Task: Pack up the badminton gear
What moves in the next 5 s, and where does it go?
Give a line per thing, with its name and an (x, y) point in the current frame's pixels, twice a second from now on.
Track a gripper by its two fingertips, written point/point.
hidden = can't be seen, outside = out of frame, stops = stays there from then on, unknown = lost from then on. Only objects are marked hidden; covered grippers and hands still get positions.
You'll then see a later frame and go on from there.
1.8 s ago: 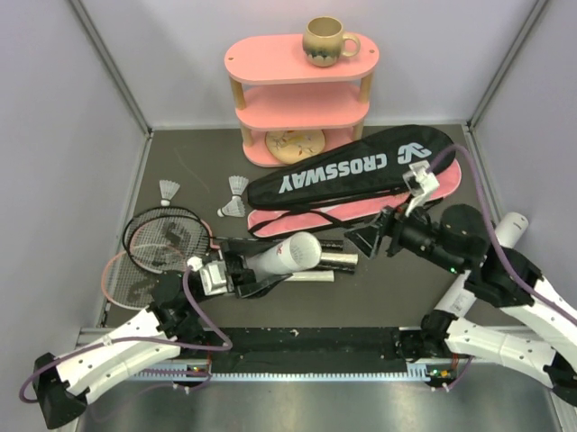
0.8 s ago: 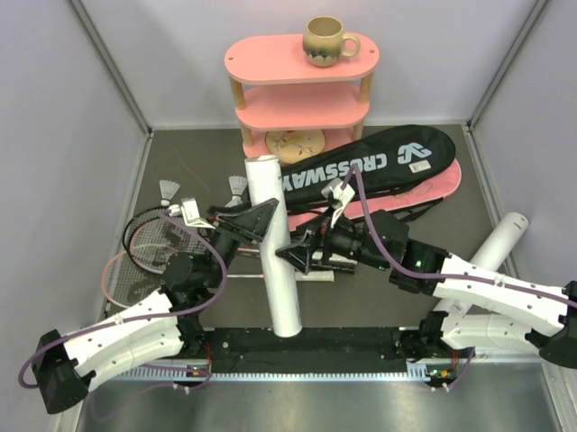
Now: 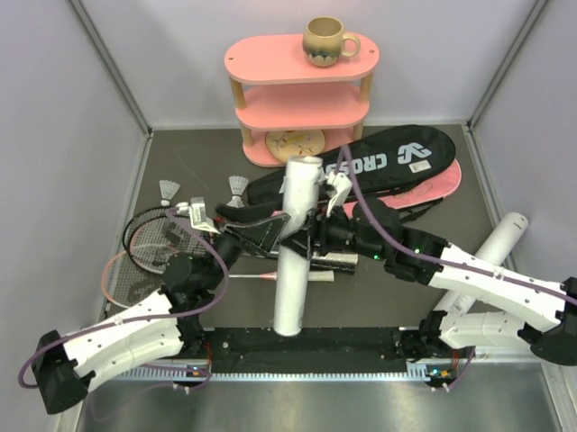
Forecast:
white shuttlecock tube: (296, 246) (386, 250) (424, 249) (431, 247) (429, 244) (430, 245) (424, 241) (417, 233) (421, 235) (426, 236) (424, 230)
white shuttlecock tube: (480, 269) (480, 269) (480, 269) (480, 269) (478, 268) (475, 262) (439, 230) (386, 228) (369, 261) (359, 262) (350, 262)
clear round tube lid: (518, 220) (518, 220) (518, 220) hidden hidden hidden hidden hidden (311, 228) (307, 238) (305, 244)
robot's left gripper: (277, 203)/(288, 213) (243, 214)/(267, 226) (252, 234)/(275, 253) (241, 232)/(264, 253) (243, 233)/(266, 253) (249, 235)/(271, 255) (257, 227)/(281, 244) (249, 203)/(268, 209) (283, 215)/(286, 218) (278, 226)/(282, 232) (274, 226)/(281, 239)
robot's right gripper: (284, 237)/(297, 228) (428, 224)/(442, 236) (427, 221)/(454, 238) (486, 222)/(513, 245) (482, 238)/(507, 257) (486, 232)/(505, 247) (425, 175)/(452, 174) (345, 201)/(365, 184) (337, 254)/(349, 232) (332, 263)/(342, 239) (325, 267)/(333, 240)

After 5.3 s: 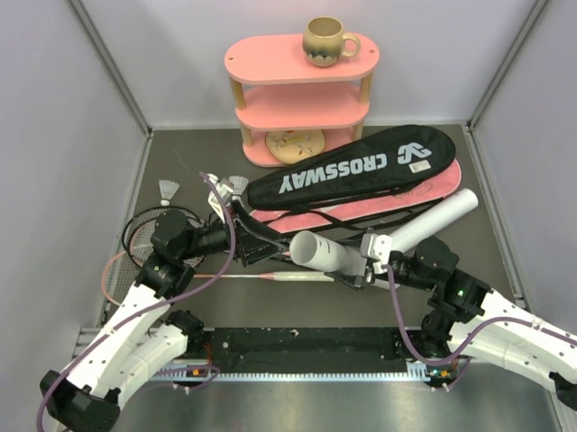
white shuttlecock tube: (348, 263) (348, 264) (349, 265) (351, 266) (356, 270) (365, 274) (375, 270) (378, 271) stops
clear round tube lid: (303, 247) (301, 251) (299, 253) (296, 254) (284, 246) (266, 230) (256, 249) (271, 293) (275, 307) stops
robot's left gripper: (282, 235)/(285, 246) (291, 240)/(294, 248) (296, 246)/(296, 246) (292, 246)/(292, 246) (286, 241)/(286, 241) (255, 224)/(255, 224) (236, 252)/(236, 252) (261, 292)/(261, 292) (253, 275)/(276, 274) (221, 178)/(239, 170) (219, 204)/(233, 203)
robot's right gripper: (325, 268)/(332, 241) (325, 271)/(331, 244) (326, 271)/(333, 245) (316, 274)/(324, 236) (298, 265)/(303, 242) (320, 269)/(328, 247) (332, 247)/(346, 227) stops

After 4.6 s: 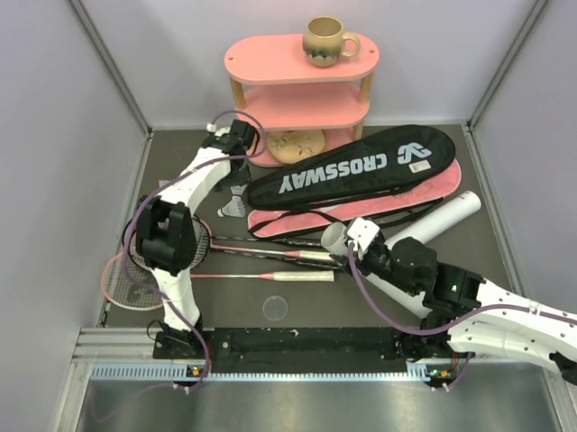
white shuttlecock tube: (379, 273) (379, 273) (378, 275) (378, 275) (377, 276) (370, 282) (370, 278) (370, 278) (370, 275) (375, 273) (380, 273)
white shuttlecock: (232, 209) (232, 209) (232, 209) (232, 208) (239, 207) (280, 206) (295, 245) (315, 260) (326, 255) (337, 245) (344, 241)
robot's left gripper: (220, 190)/(238, 185) (219, 206)/(233, 205) (213, 215)/(233, 211) (224, 209)/(247, 205) (229, 206)/(229, 206) (274, 196)/(274, 196) (294, 240)/(294, 240) (315, 243)/(318, 247) (318, 245)/(333, 262) (242, 182)/(269, 175) (211, 182)/(225, 159)
robot's right gripper: (333, 250)/(347, 230) (334, 250)/(348, 230) (332, 253)/(346, 232) (331, 254)/(345, 233) (331, 254)/(345, 234) (320, 277)/(327, 254) (321, 272)/(328, 247) (321, 275)/(328, 249) (319, 273)/(325, 246) (333, 254)/(346, 231) (338, 254)/(352, 231)

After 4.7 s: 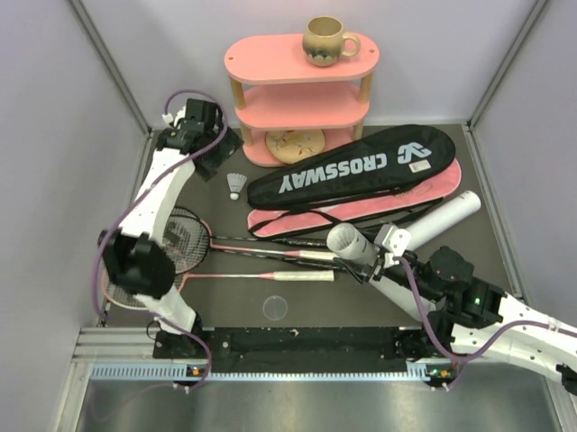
white shuttlecock tube: (380, 273) (380, 274) (381, 274) (379, 274) (373, 273) (367, 271) (365, 270) (366, 270) (373, 271) stops
white shuttlecock: (236, 185) (238, 186) (240, 188) (246, 182) (275, 202) (303, 222) (324, 231) (334, 235) (341, 237) (345, 237) (337, 237)
white shuttlecock: hidden hidden hidden hidden hidden (168, 191) (168, 191) (168, 191) (168, 191) (177, 187) (206, 174)
robot's left gripper: (217, 172)/(238, 149) (215, 181)/(225, 161) (233, 182)/(235, 178) (225, 168)/(225, 168) (275, 198)/(275, 198) (294, 206)/(294, 206) (316, 210)/(323, 207) (256, 198)/(280, 189) (169, 198)/(186, 176) (153, 194)/(167, 176) (164, 191)/(169, 185)
robot's right gripper: (336, 253)/(349, 231) (341, 254)/(355, 232) (339, 255)/(352, 232) (334, 255)/(348, 233) (323, 251)/(337, 229) (319, 253)/(331, 230) (324, 252)/(337, 228) (323, 250)/(336, 226) (332, 252)/(345, 229) (339, 251)/(353, 228) (338, 251)/(352, 228)

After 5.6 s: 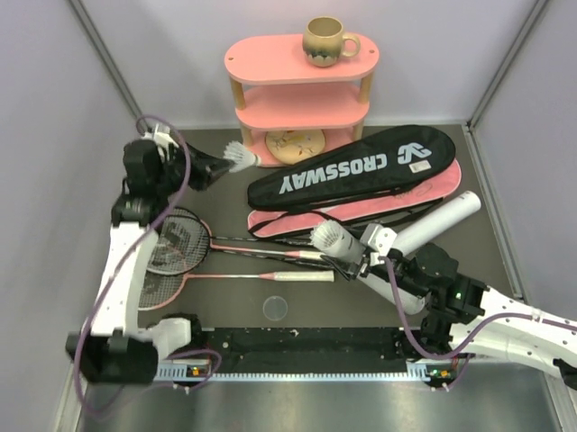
white shuttlecock tube: (371, 270) (366, 268) (365, 267) (366, 268) (370, 270) (373, 271) (376, 274) (378, 275) (378, 275) (371, 279) (363, 283)
clear round tube lid: (275, 308) (275, 308) (275, 308) (275, 308) (275, 308) (275, 308) (275, 308) (277, 307) (281, 304) (292, 284) (304, 263)
white shuttlecock: (242, 158) (290, 210) (308, 237) hidden hidden (335, 246) (339, 245) (342, 245) (342, 246) (330, 257) (317, 270)
robot's left gripper: (233, 162)/(233, 162) (280, 208)/(280, 208) (302, 233)/(302, 233) (317, 233)/(324, 239) (341, 244)/(355, 257) (299, 218)/(314, 238) (271, 296)/(281, 300) (263, 304)/(273, 306) (268, 303)/(270, 303) (286, 281)/(286, 281) (296, 253)/(296, 253)
robot's right gripper: (323, 251)/(336, 228) (317, 256)/(328, 232) (318, 258)/(328, 233) (322, 261)/(332, 236) (326, 261)/(336, 236) (325, 262)/(336, 237) (333, 258)/(345, 235) (336, 260)/(348, 236) (335, 260)/(347, 236) (329, 265)/(340, 241) (317, 284)/(321, 257)

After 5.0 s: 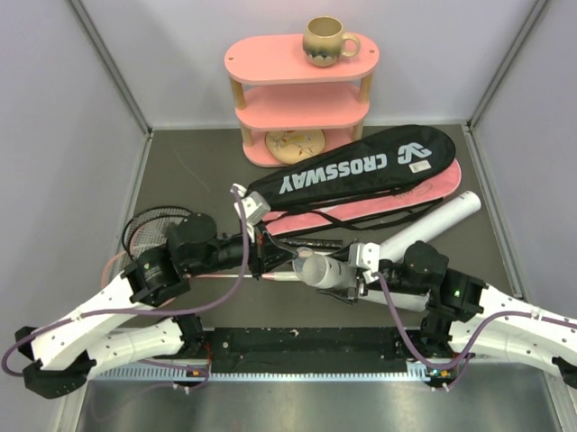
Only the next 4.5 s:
clear round tube lid: (305, 261) (310, 270) (312, 275) (311, 274) (310, 273) (309, 274) (308, 272) (309, 266) stops
robot's left gripper: (299, 254)/(299, 254) (304, 258)/(304, 258) (307, 263)/(307, 263) (308, 263)/(308, 263) (310, 261)/(310, 261) (308, 265)/(308, 265) (309, 262)/(309, 262) (310, 254)/(310, 254) (311, 252)/(313, 256) (314, 243)/(324, 257)

